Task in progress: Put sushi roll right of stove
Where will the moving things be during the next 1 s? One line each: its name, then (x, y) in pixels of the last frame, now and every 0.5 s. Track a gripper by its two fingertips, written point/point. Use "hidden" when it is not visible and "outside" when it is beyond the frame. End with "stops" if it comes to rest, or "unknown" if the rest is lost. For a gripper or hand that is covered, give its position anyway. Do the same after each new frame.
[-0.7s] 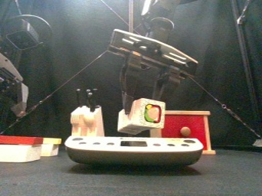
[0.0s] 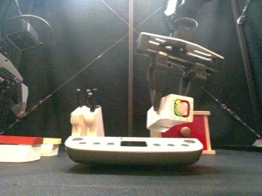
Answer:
toy sushi roll: (170, 113) (222, 121) (238, 131)
right gripper: (156, 111)/(180, 113) (206, 119)/(233, 120) (220, 129)/(249, 129)

